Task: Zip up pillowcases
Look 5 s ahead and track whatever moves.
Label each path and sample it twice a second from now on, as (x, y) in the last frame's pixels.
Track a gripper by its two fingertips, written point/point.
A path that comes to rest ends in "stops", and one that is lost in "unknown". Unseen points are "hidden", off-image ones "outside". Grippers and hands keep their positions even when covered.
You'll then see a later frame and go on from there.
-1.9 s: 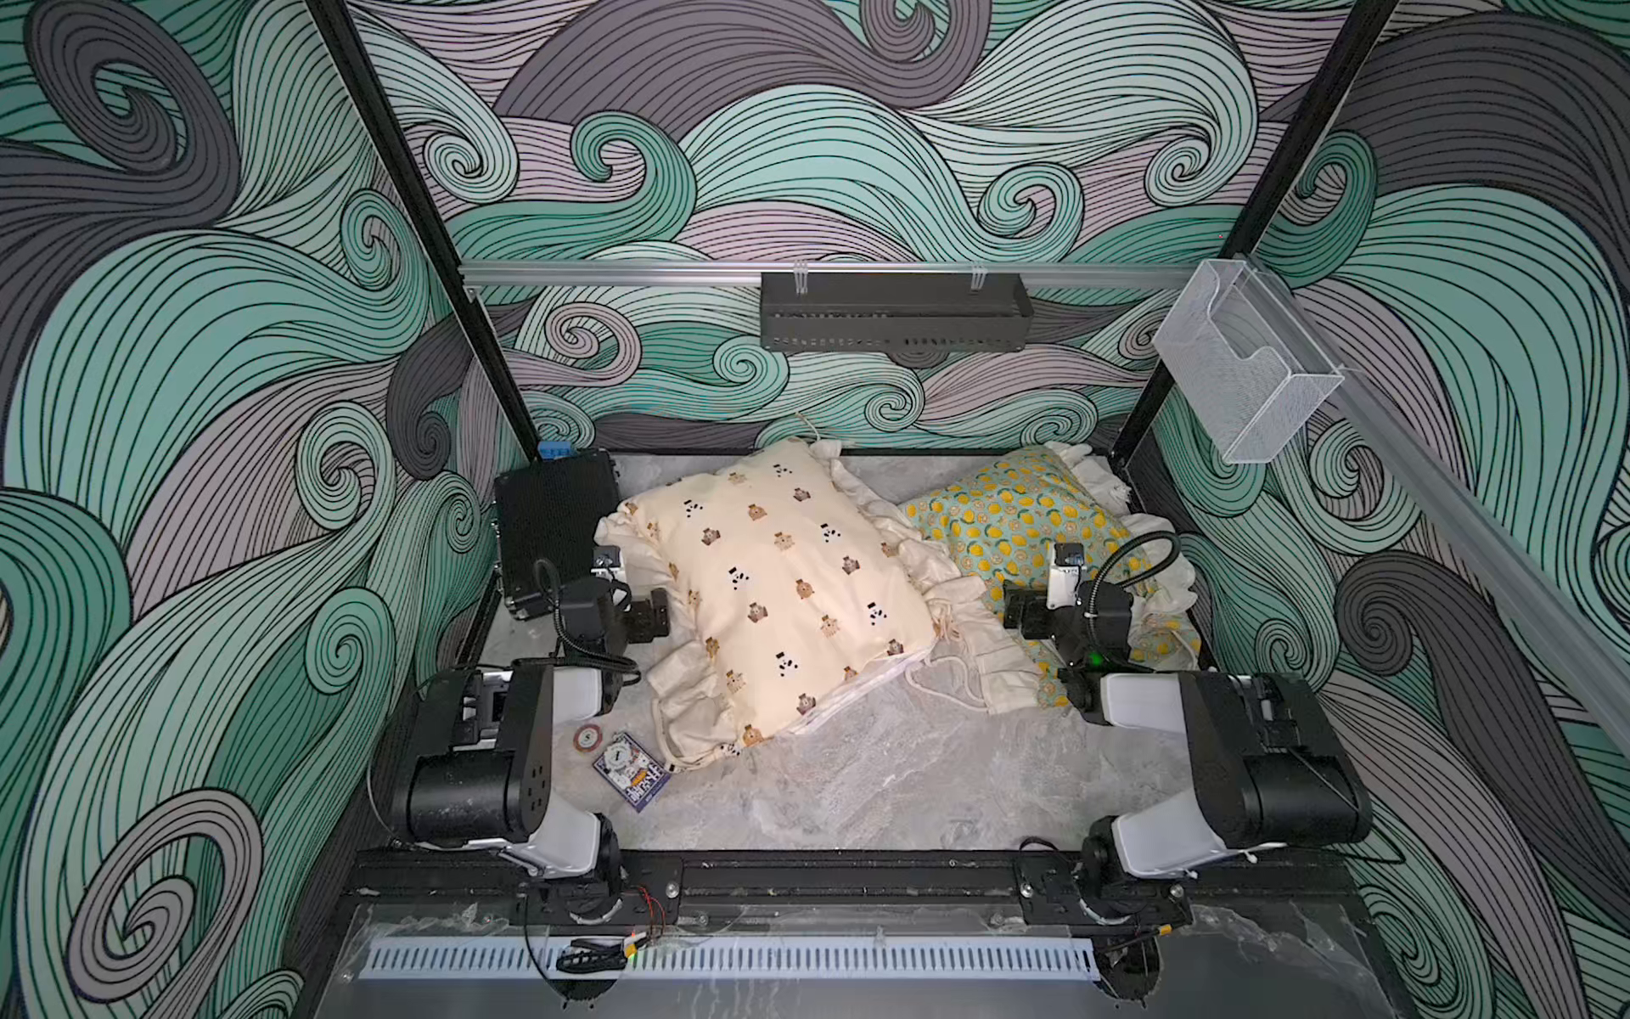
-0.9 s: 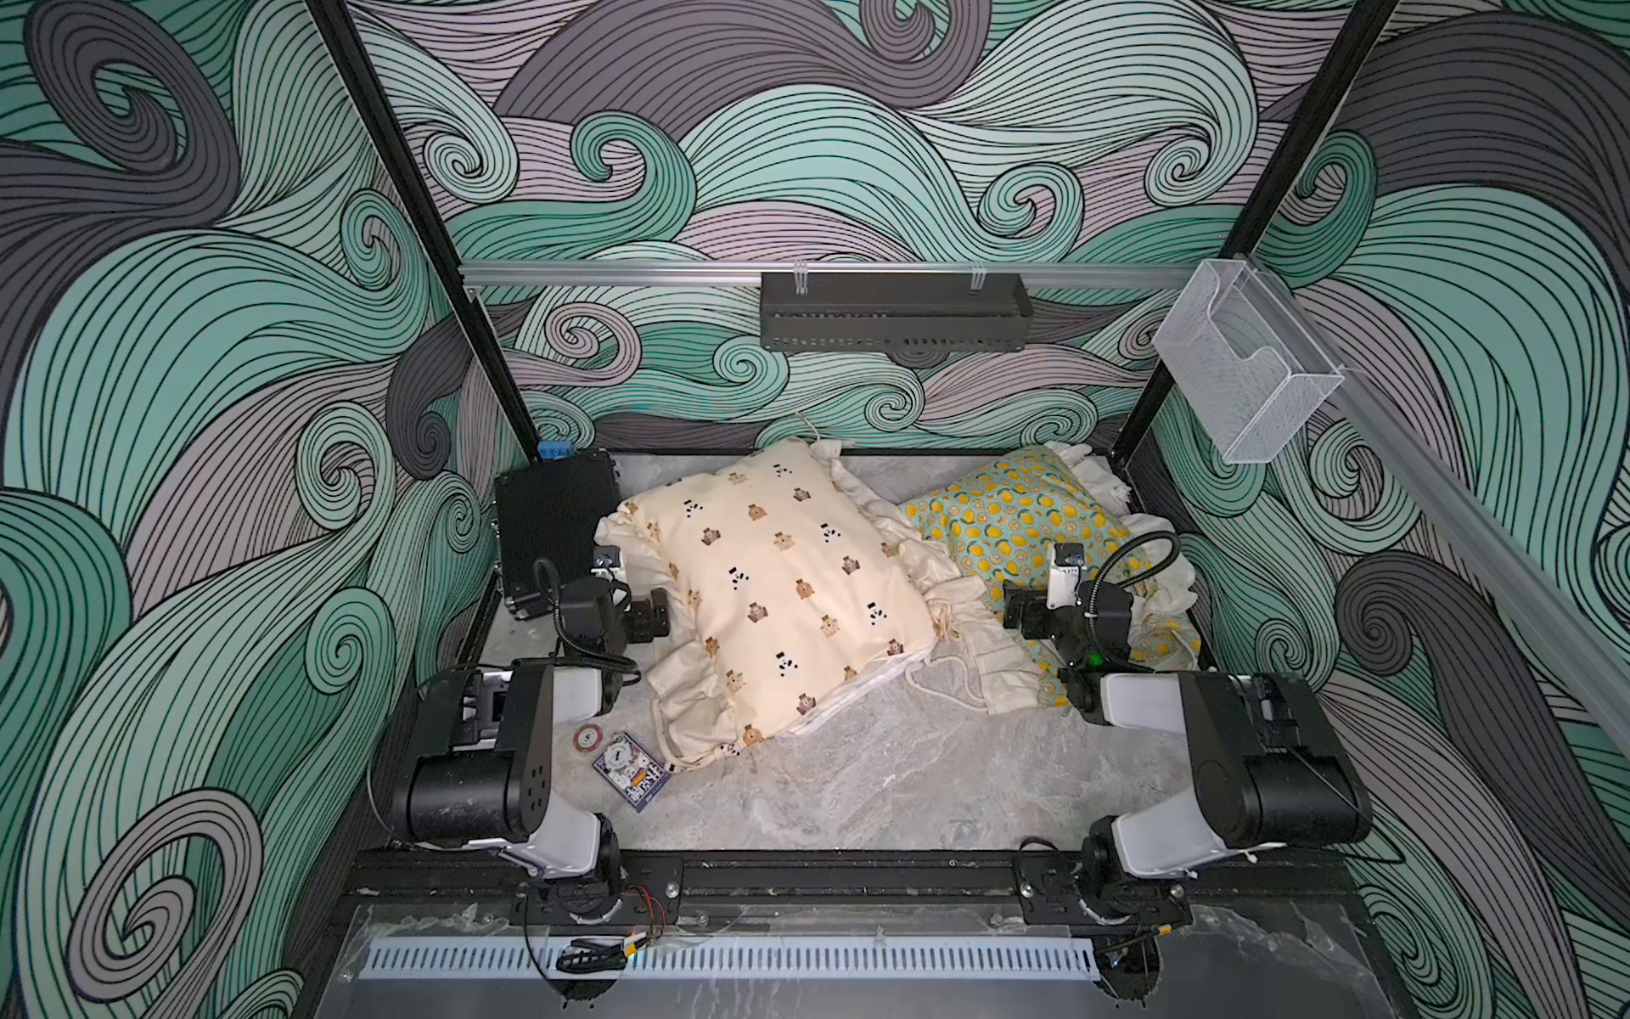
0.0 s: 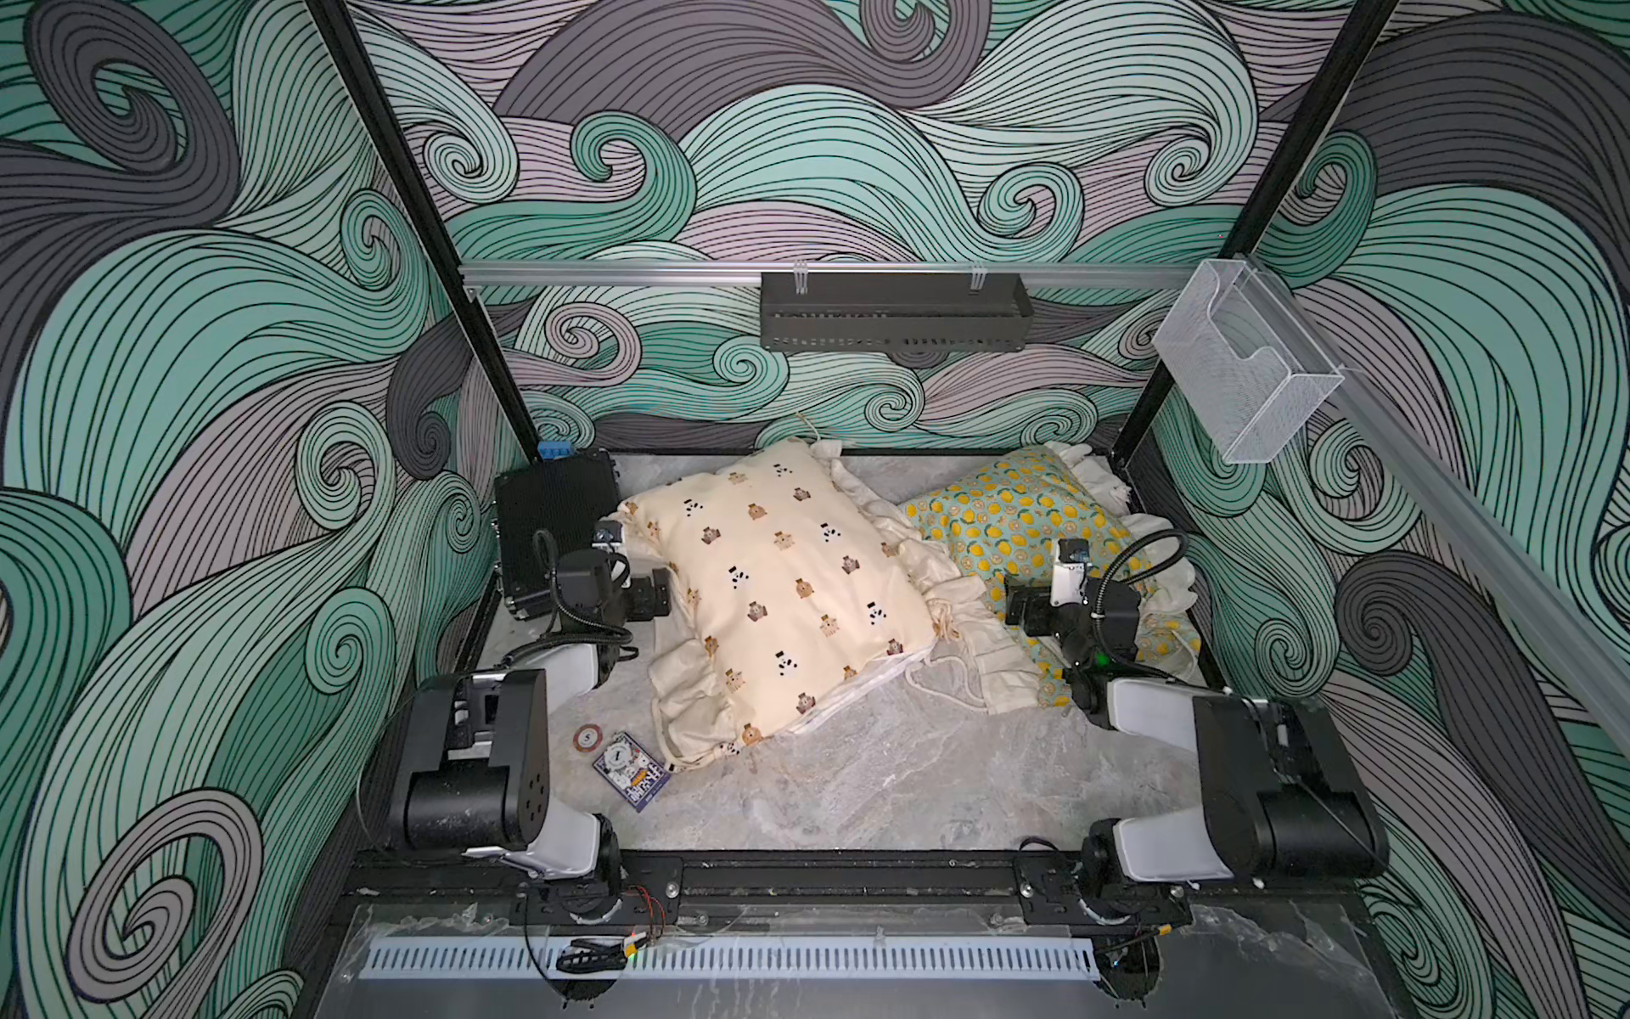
robot's left gripper: (608, 576)/(667, 575) (581, 549)/(644, 536) (560, 575)/(606, 530) (622, 612)/(664, 567) (672, 696)/(717, 663) (705, 756)/(745, 728) (734, 747)/(764, 722) (751, 738)/(765, 726) (757, 732)/(760, 730) stops
robot's right gripper: (1006, 578)/(1065, 575) (1050, 538)/(1115, 548) (1067, 551)/(1117, 584) (990, 581)/(1040, 607) (894, 659)/(949, 658) (846, 707)/(901, 693) (837, 705)/(892, 691) (834, 704)/(889, 691) (822, 715)/(876, 697) (817, 732)/(858, 710) (790, 746)/(813, 733)

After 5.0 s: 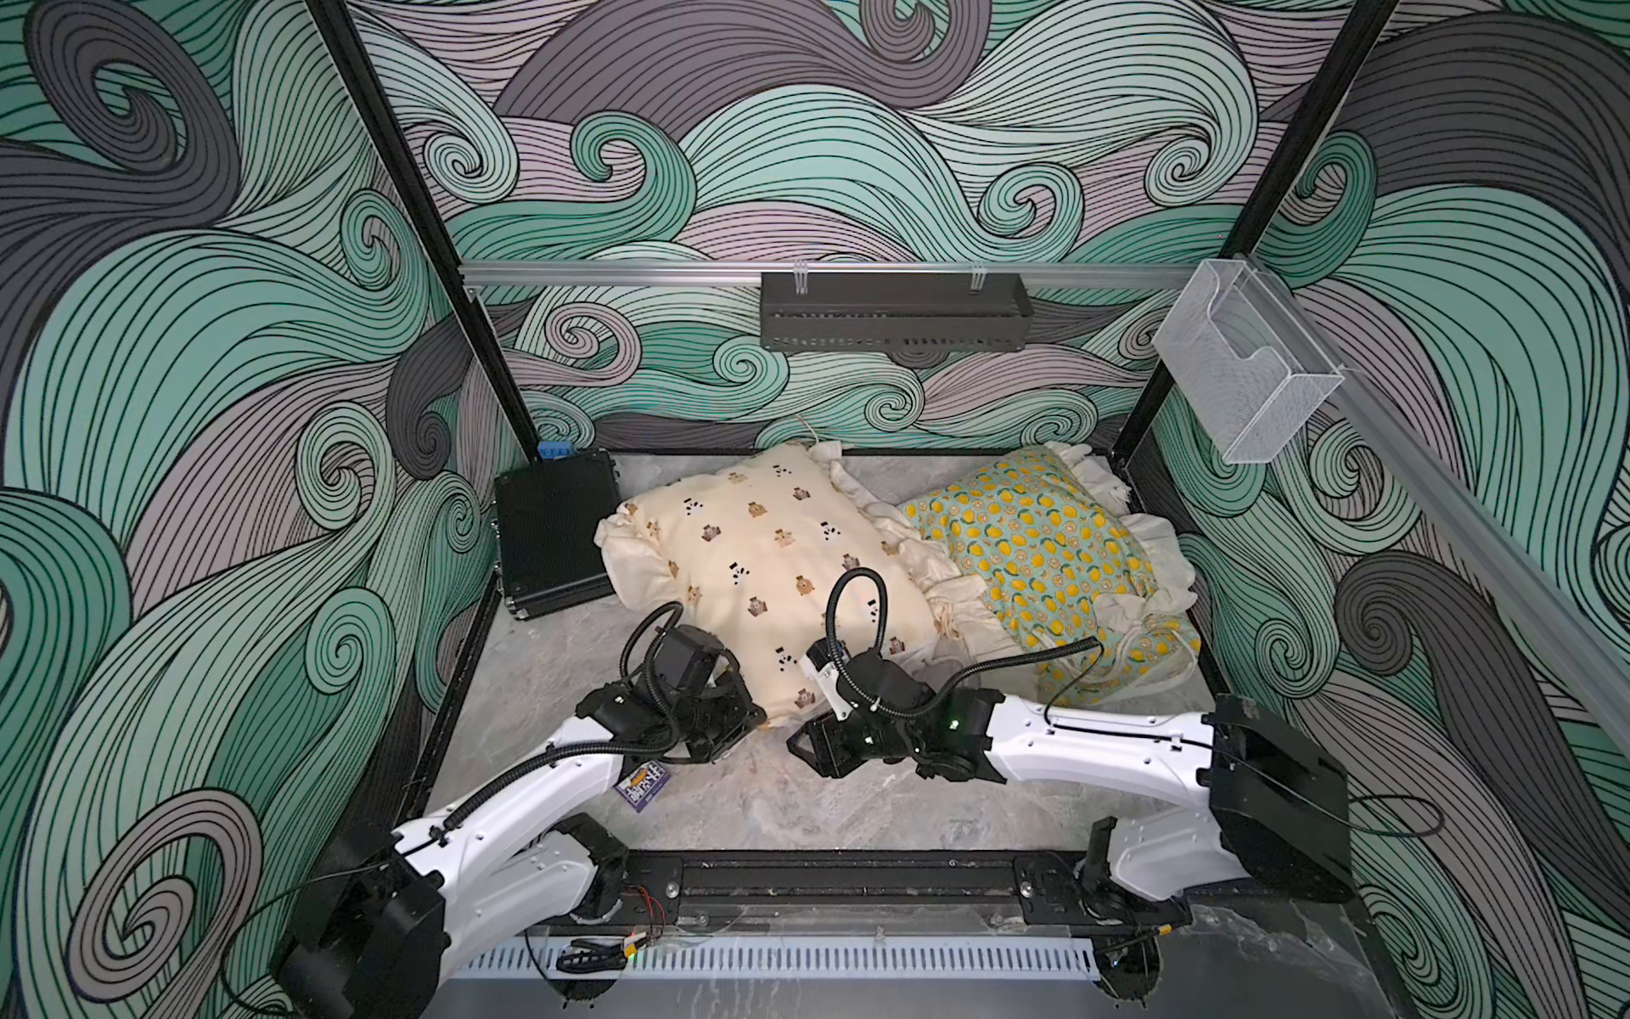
robot's right gripper: (789, 746)/(813, 733) (776, 749)/(796, 740) (775, 745)/(794, 737) (774, 740)/(794, 732) (773, 733)/(790, 726) (779, 733)/(790, 727) (783, 727)/(789, 723) (786, 723)/(787, 722) (795, 724)/(796, 724) (803, 719)/(805, 719) (813, 717)/(814, 716)

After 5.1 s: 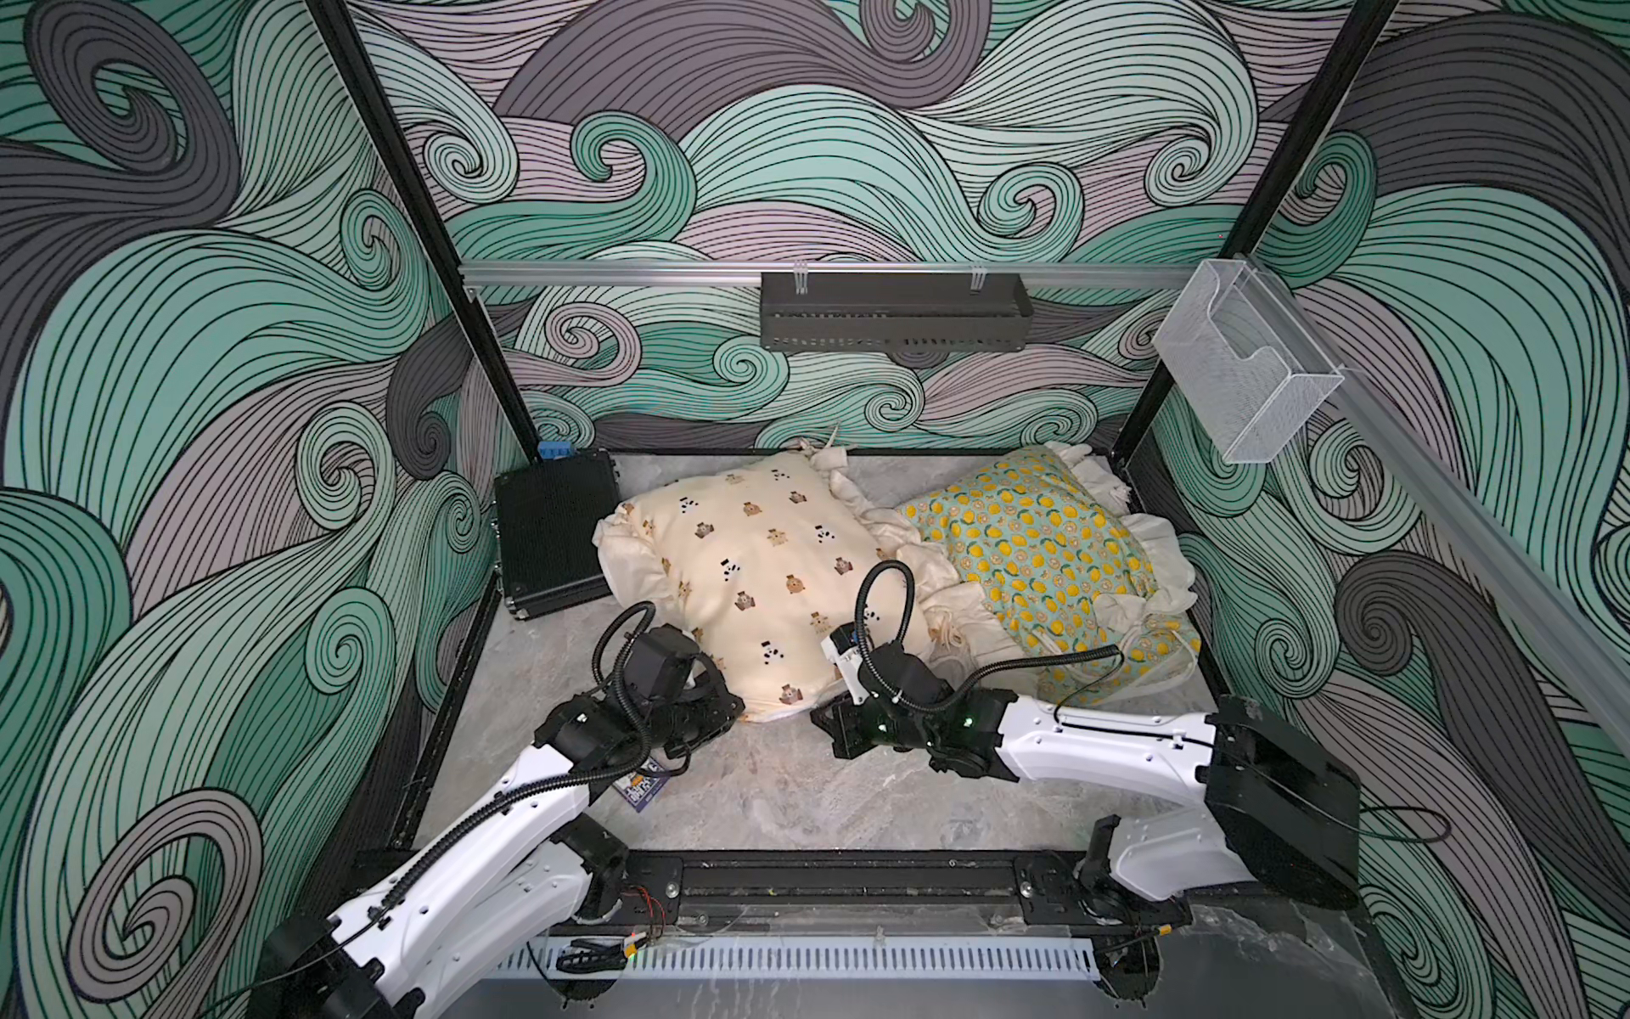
cream animal-print pillow: (777, 586) (774, 583) (772, 583) (770, 583) (767, 582) (767, 581) (764, 576) (762, 574) (746, 575) (741, 576) (739, 591)
robot's left gripper: (737, 707)/(739, 705) (720, 699)/(723, 697) (704, 694)/(707, 692) (691, 693)/(693, 691) (678, 685)/(681, 683) (665, 681)/(668, 679) (655, 674)/(657, 672) (651, 669)/(654, 666) (629, 643)/(631, 641) (628, 644)/(631, 640) (610, 646)/(635, 619)
robot's right gripper: (815, 716)/(816, 715) (825, 711)/(826, 711) (835, 704)/(837, 703) (851, 702)/(853, 701) (865, 699)/(867, 699) (880, 700)/(881, 700) (898, 694)/(900, 693) (894, 694)/(895, 694) (828, 705)/(829, 705) (812, 703)/(823, 698) (839, 673)/(878, 658)

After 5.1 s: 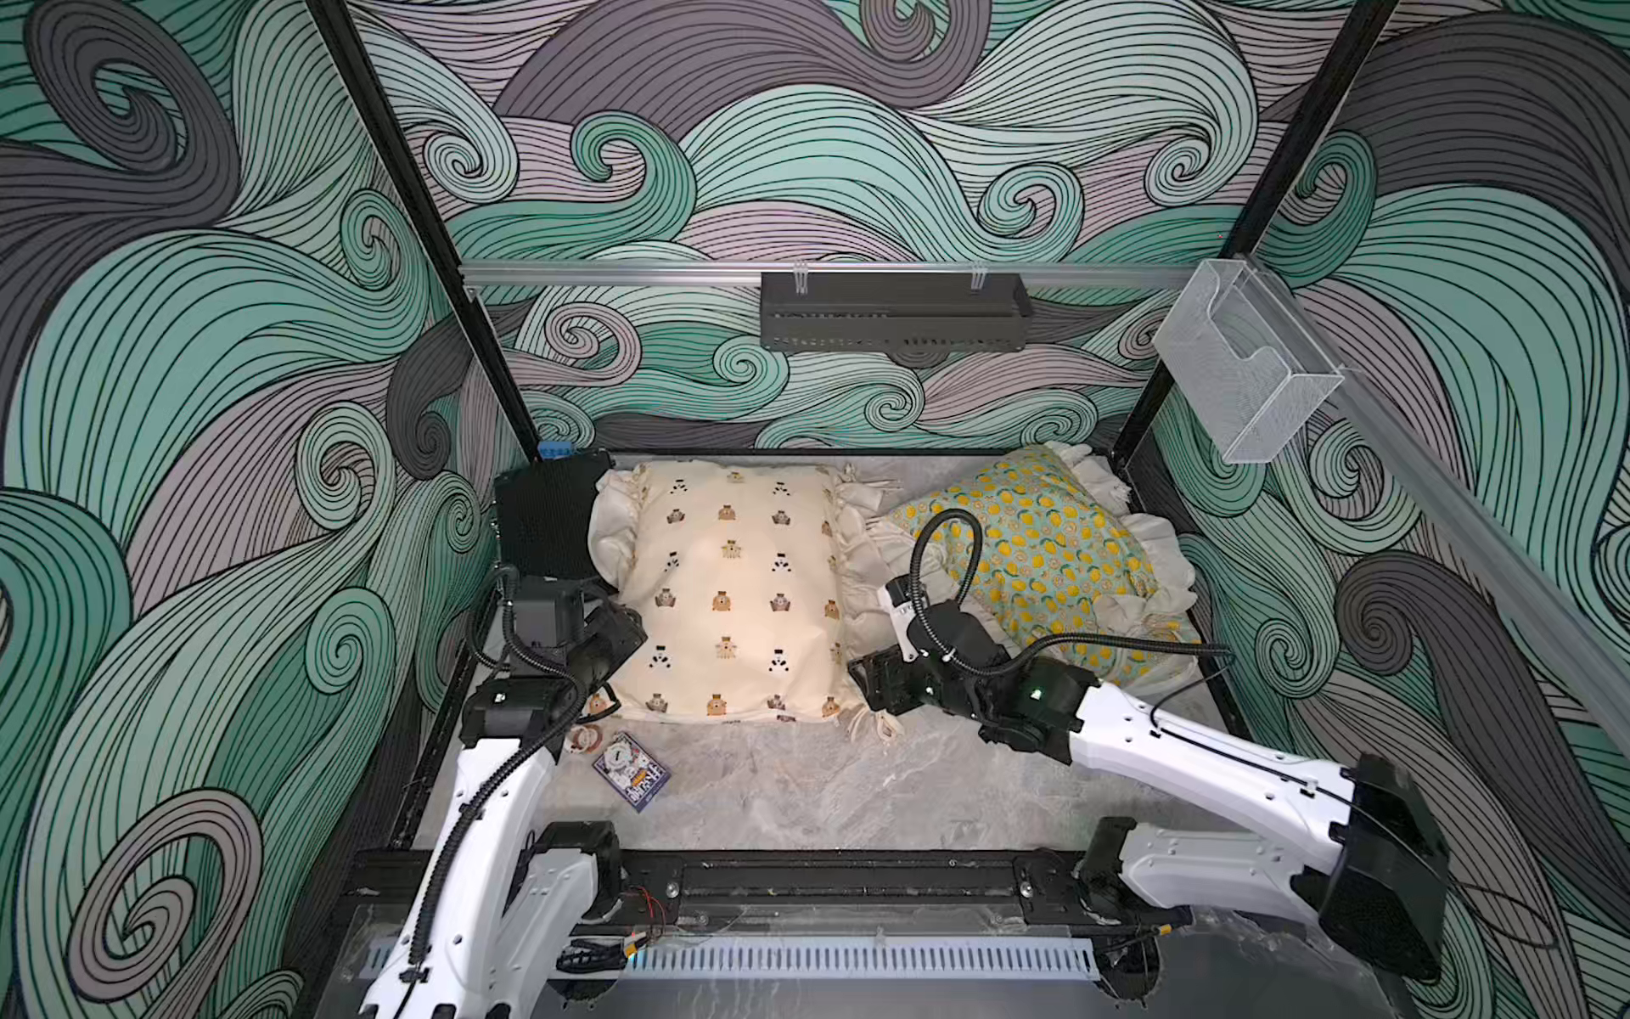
green lemon-print pillow: (1042, 568) (1042, 568) (1042, 568) (1042, 568) (1042, 568) (1040, 566) (1038, 565) (1027, 564) (1011, 570) (994, 583) (983, 594)
robot's left gripper: (608, 645)/(637, 616) (639, 647)/(683, 611) (716, 655)/(773, 640) (763, 667)/(822, 666) (773, 667)/(834, 670) (769, 664)/(830, 667) (767, 662)/(828, 665) (784, 636)/(845, 640) (820, 617)/(881, 619) (759, 629)/(816, 615) (730, 630)/(785, 610)
robot's right gripper: (850, 667)/(892, 652) (936, 653)/(995, 651) (975, 675)/(1036, 677) (987, 680)/(1040, 687) (988, 678)/(1036, 690) (985, 685)/(1021, 695) (980, 683)/(998, 689) (960, 678)/(962, 679) (935, 678)/(937, 678) (897, 669)/(899, 669) (850, 663)/(856, 664)

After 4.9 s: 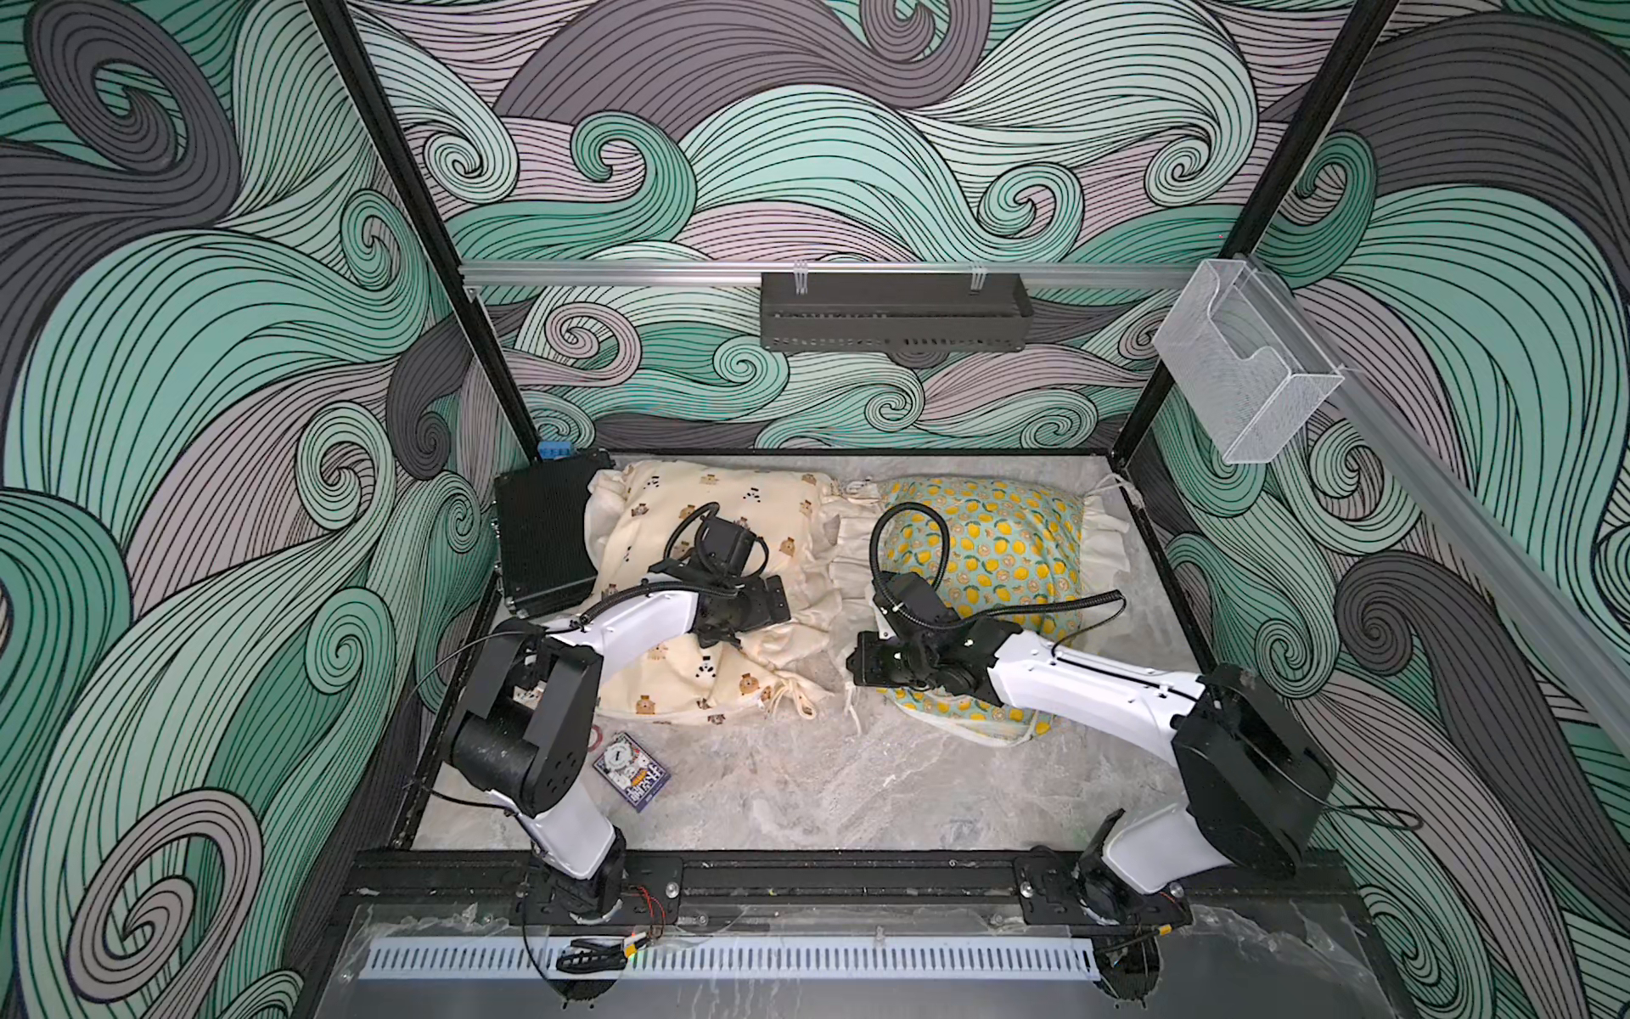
robot's left gripper: (729, 628)/(784, 608) (740, 642)/(794, 622) (806, 684)/(853, 679) (833, 690)/(868, 688) (846, 683)/(868, 681) (857, 683)/(859, 683) (864, 671)/(867, 670) stops
robot's right gripper: (850, 663)/(852, 663) (884, 658)/(919, 658) (956, 687)/(999, 695) (975, 664)/(1022, 679) (967, 648)/(1011, 662) (956, 662)/(998, 671) (932, 694)/(969, 695) (910, 722)/(933, 723) (892, 717)/(908, 717) (887, 708)/(903, 707) (883, 703)/(899, 702)

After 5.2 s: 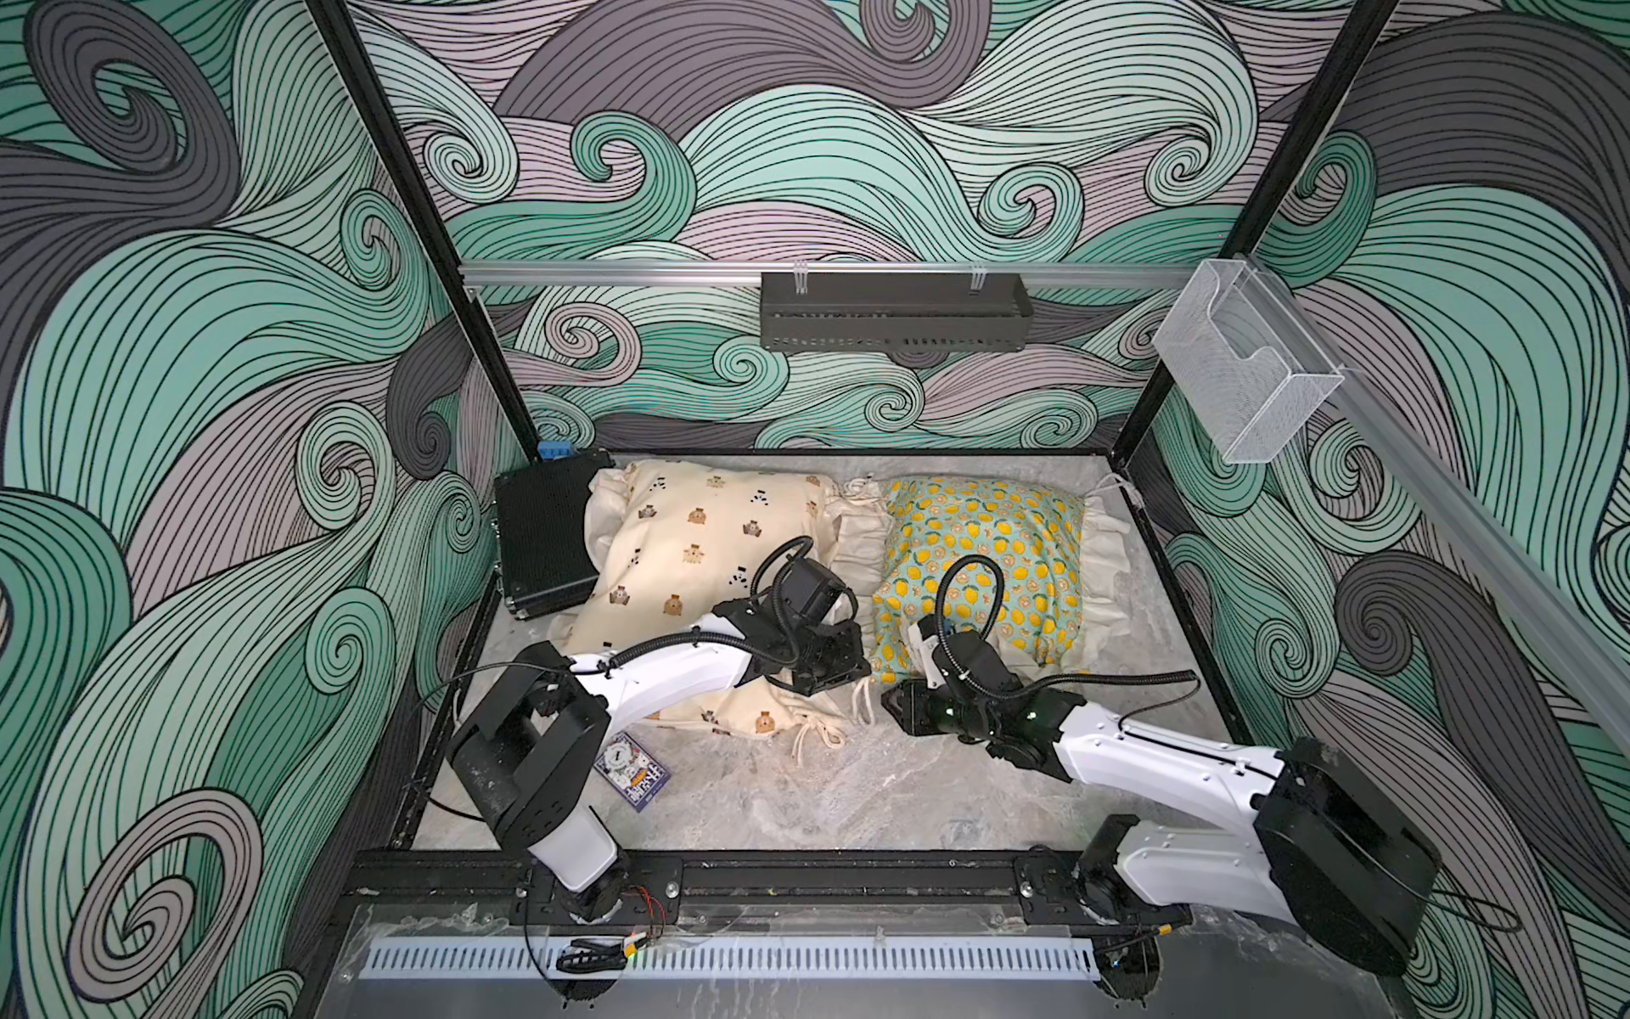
robot's left gripper: (867, 674)/(870, 673) (867, 674)/(870, 673) (867, 674)/(870, 673) (868, 672)/(870, 671) (865, 667)/(868, 666) (856, 655)/(858, 654) (839, 639)/(841, 638) (824, 627)/(826, 626) (812, 617)/(814, 616) (801, 598)/(803, 597) (784, 582)/(786, 581)
robot's right gripper: (882, 701)/(898, 700) (884, 695)/(896, 694) (891, 692)/(895, 692) (897, 695)/(899, 695) (902, 704)/(904, 704) (912, 713)/(914, 713) (919, 718)/(920, 718) (924, 728)/(926, 728) (936, 737)/(938, 737) (954, 740)/(956, 741) (965, 741)/(967, 741)

